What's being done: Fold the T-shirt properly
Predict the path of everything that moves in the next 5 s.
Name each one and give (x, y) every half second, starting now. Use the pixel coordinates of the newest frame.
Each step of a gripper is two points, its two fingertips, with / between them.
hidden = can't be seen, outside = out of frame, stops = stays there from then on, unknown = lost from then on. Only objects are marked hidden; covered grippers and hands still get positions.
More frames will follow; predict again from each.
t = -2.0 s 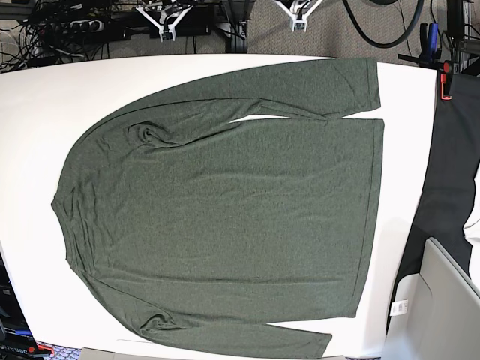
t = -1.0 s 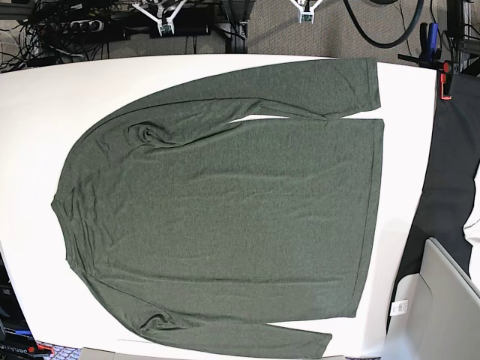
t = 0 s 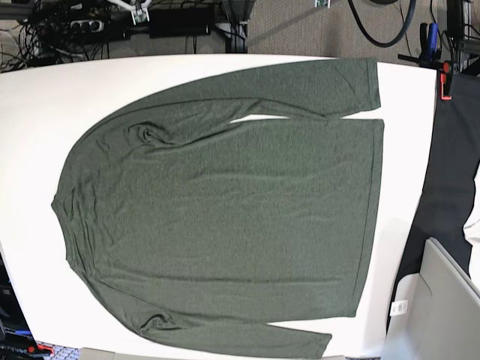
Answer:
robot's left gripper: outside (346, 14)/(345, 14) (353, 31)/(353, 32) (360, 53)/(359, 53) (371, 72)/(357, 74) (389, 87)/(376, 92) (381, 81)/(369, 87) (373, 83)/(361, 89) (356, 84)/(355, 85) (360, 84)/(359, 85) (361, 84)/(359, 85)
robot's right gripper: (143, 5)/(143, 5) (127, 28)/(126, 28) (121, 41)/(121, 42) (100, 59)/(99, 59) (98, 68)/(97, 68) (90, 75)/(89, 75) (88, 82)/(87, 82) (88, 85)/(87, 85) (88, 87)/(87, 88) (104, 101)/(87, 104) (111, 109)/(93, 104)

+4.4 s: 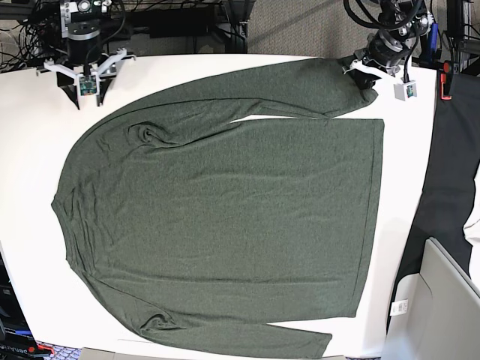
dark green long-sleeved T-shirt: (224, 209) (224, 209) (224, 209) (224, 209) (224, 209) (224, 209) (224, 209) (224, 209) (224, 209) (225, 208) (213, 192)
robot's right gripper: (98, 98)/(82, 101) (109, 109)/(93, 105) (123, 112)/(105, 103) (126, 129)/(112, 119) (134, 123)/(129, 121) (103, 115)/(102, 114) (109, 112)/(99, 103) (117, 138)/(110, 127) (116, 143)/(114, 140) (118, 130)/(117, 129) (81, 104)/(80, 104)

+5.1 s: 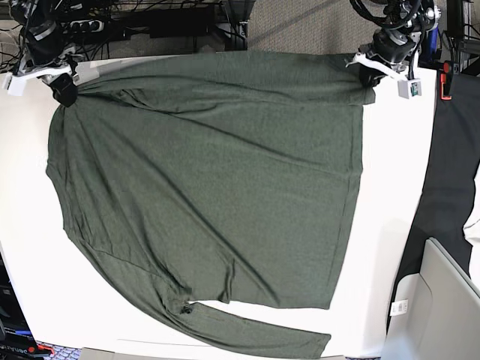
dark green long-sleeved T-shirt: (210, 188) (210, 195) (209, 202) (208, 209) (208, 209) (208, 209) (208, 209) (208, 210) (208, 210) (208, 210) (210, 206)
robot's left gripper: (366, 84)/(365, 84) (379, 90)/(378, 90) (364, 155)/(363, 155) (347, 147)/(345, 147) (352, 139)/(340, 142) (361, 119)/(344, 120) (348, 99)/(332, 99) (339, 96)/(323, 98) (337, 108)/(324, 112) (331, 113)/(328, 114) (341, 103)/(340, 103)
robot's right gripper: (76, 101)/(74, 100) (70, 107)/(69, 106) (59, 146)/(57, 146) (64, 158)/(63, 157) (72, 160)/(65, 155) (72, 151)/(65, 146) (71, 147)/(64, 142) (72, 147)/(64, 142) (72, 146)/(65, 141) (72, 146)/(65, 141) (74, 137)/(67, 132)

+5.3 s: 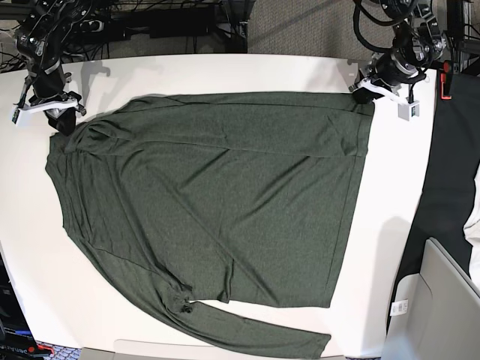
dark green long-sleeved T-shirt: (212, 201) (213, 199) (213, 199) (213, 199) (213, 191) (213, 178) (211, 187) (209, 204) (207, 208) (206, 211) (205, 212)
robot's left gripper: (358, 97)/(357, 97) (358, 93)/(357, 94) (357, 93)/(357, 94) (357, 93)/(357, 94) (359, 89)/(358, 89) (367, 79)/(366, 79) (369, 110)/(368, 110) (370, 156)/(369, 156) (367, 171)/(366, 171) (368, 179)/(367, 179) (366, 173)/(365, 173)
robot's right gripper: (74, 130)/(67, 126) (82, 123)/(75, 119) (92, 133)/(81, 123) (94, 147)/(89, 142) (77, 127)/(76, 126) (68, 101)/(67, 100) (62, 125)/(61, 124) (64, 143)/(63, 142) (66, 151)/(65, 150) (61, 154)/(60, 153) (63, 155)/(61, 152)

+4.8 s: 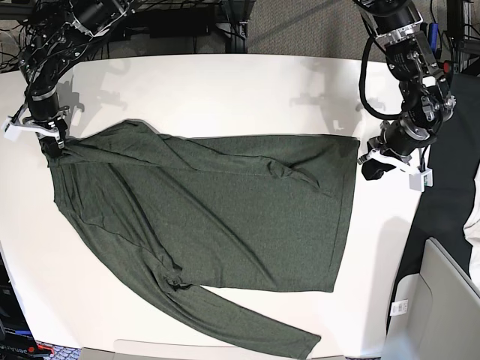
robot's left gripper: (367, 175)/(366, 175) (352, 156)/(347, 158) (334, 140)/(325, 142) (342, 143)/(335, 145) (340, 131)/(336, 136) (340, 144)/(336, 149) (338, 149)/(334, 154) (335, 147)/(331, 152) (339, 138)/(332, 147) (344, 132)/(334, 146) (340, 142)/(331, 157)
robot's right gripper: (61, 155)/(61, 154) (68, 154)/(64, 147) (73, 147)/(65, 136) (79, 143)/(71, 133) stops

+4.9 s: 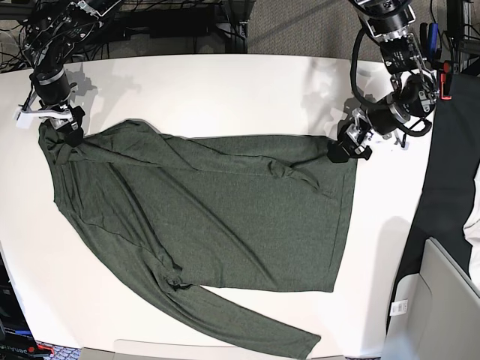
dark green long-sleeved T-shirt: (205, 212) (205, 212) (206, 211) (207, 210) (208, 208) (208, 207) (208, 207) (208, 206) (208, 206) (208, 206) (208, 192)
robot's left gripper: (340, 140)/(332, 155) (341, 146)/(333, 157) (338, 143)/(337, 144) (339, 135)/(338, 136) (340, 133)/(339, 134) (340, 130)/(339, 131) (340, 131)/(339, 132) (339, 128)/(338, 129) (336, 127)/(335, 128) (336, 127)/(335, 128) (346, 110)/(345, 111)
robot's right gripper: (82, 142)/(74, 132) (83, 142)/(76, 131) (86, 139)/(78, 129) (83, 154)/(77, 144) (81, 159)/(79, 155) (86, 139)/(79, 130) (63, 109)/(56, 98) (54, 127)/(50, 115) (58, 139)/(54, 127) (55, 135)/(55, 134) (49, 113)/(49, 112)

